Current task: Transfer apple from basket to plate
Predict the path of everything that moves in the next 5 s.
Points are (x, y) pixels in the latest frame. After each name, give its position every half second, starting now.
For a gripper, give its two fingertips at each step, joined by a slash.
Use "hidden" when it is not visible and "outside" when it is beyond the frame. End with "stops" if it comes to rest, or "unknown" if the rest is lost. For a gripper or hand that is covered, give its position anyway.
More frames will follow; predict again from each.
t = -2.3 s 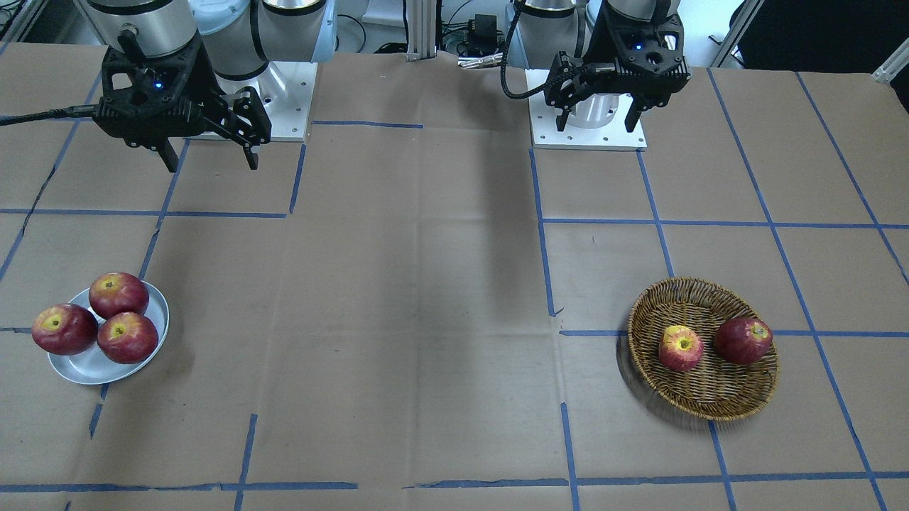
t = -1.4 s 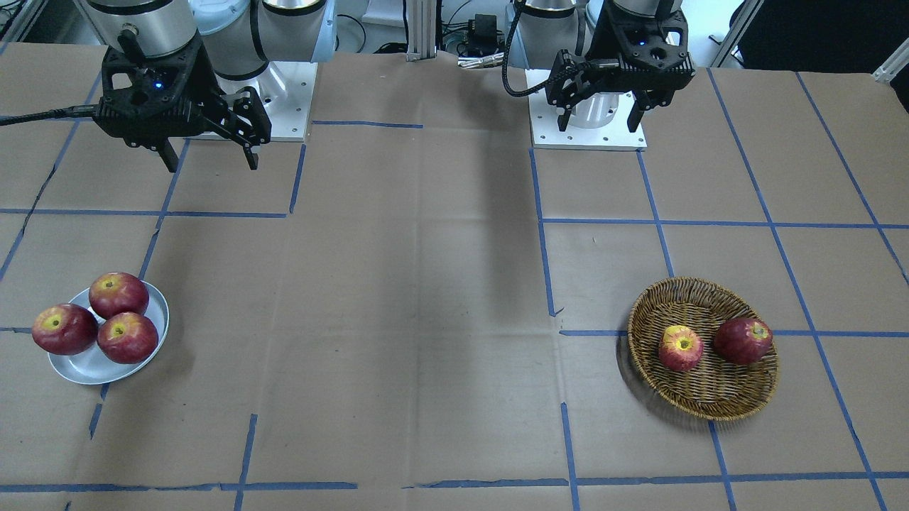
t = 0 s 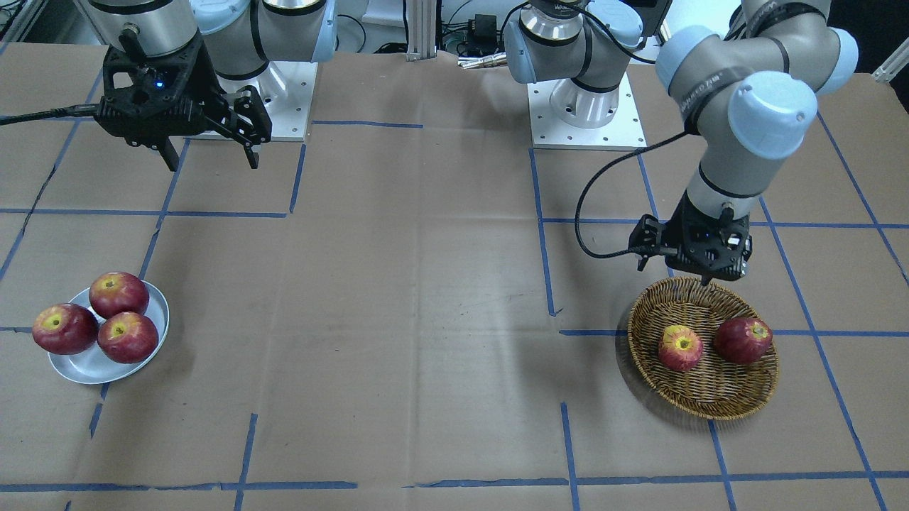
red-yellow apple: (680, 348) (680, 348) (680, 348) (680, 348) (682, 348) (677, 347) (577, 327) (495, 316) (418, 307) hidden hidden
robot's left gripper: (699, 281)/(641, 267) (712, 341)/(656, 325) (697, 351)/(646, 336) (694, 357)/(644, 342) (689, 359)/(654, 349) (686, 355)/(654, 349) (596, 333)/(563, 331) (491, 308)/(459, 308) (437, 311)/(407, 311) (428, 319)/(399, 319) (428, 325)/(396, 325)
robot's right gripper: (253, 165)/(180, 168) (250, 167)/(176, 169) (235, 172)/(161, 173) (238, 183)/(162, 185) (244, 184)/(169, 187) stops

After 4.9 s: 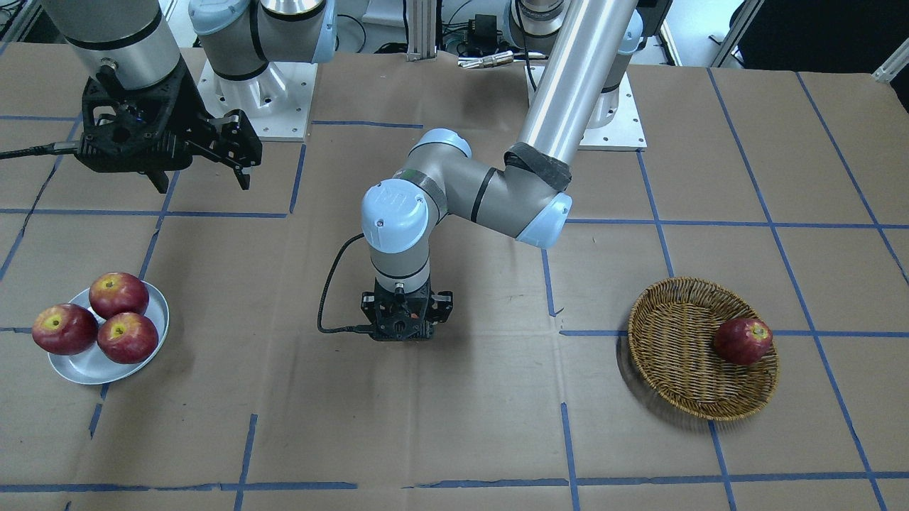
robot's left gripper: (427, 325)/(396, 325) (437, 323)/(386, 322) (439, 301)/(384, 300) (509, 255)/(447, 252) (616, 212)/(550, 209) (641, 193)/(574, 189) (641, 165)/(575, 160) (636, 167)/(571, 162) stops
robot's right gripper: (245, 184)/(170, 187) (245, 185)/(170, 188) (244, 185)/(170, 188) (244, 183)/(169, 186) (264, 191)/(190, 193) (352, 221)/(283, 221) (410, 266)/(349, 266) (433, 302)/(377, 303) (434, 322)/(382, 324) (431, 326)/(385, 327) (421, 328)/(390, 329)

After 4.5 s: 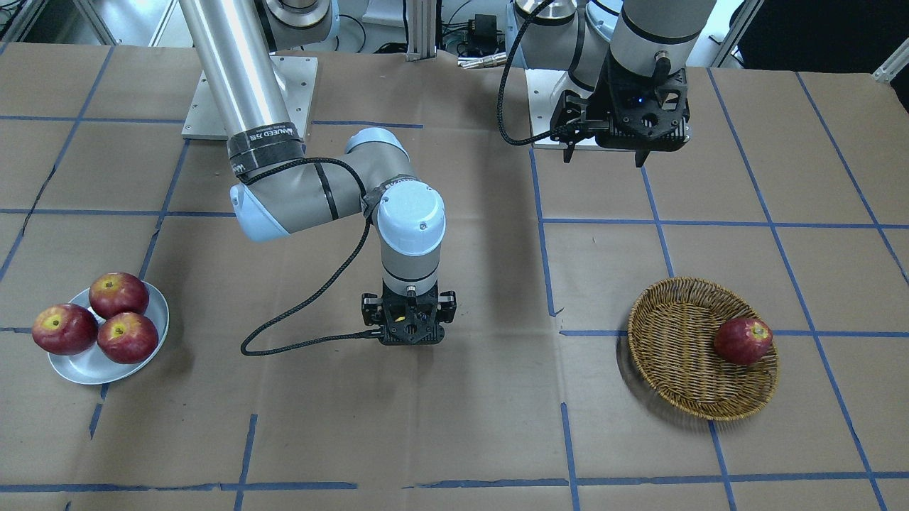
red-yellow apple: (408, 322) (398, 320) (313, 314) (182, 305) (71, 299) (64, 306) (70, 311) (76, 312) stops
robot's right gripper: (431, 326)/(385, 327) (420, 328)/(390, 329) (336, 316)/(302, 316) (181, 304)/(143, 306) (99, 301)/(60, 306) (93, 309)/(56, 314) (98, 318)/(63, 322) (102, 317)/(57, 323) (92, 293)/(24, 301) (135, 227)/(62, 237) (232, 178)/(160, 184)

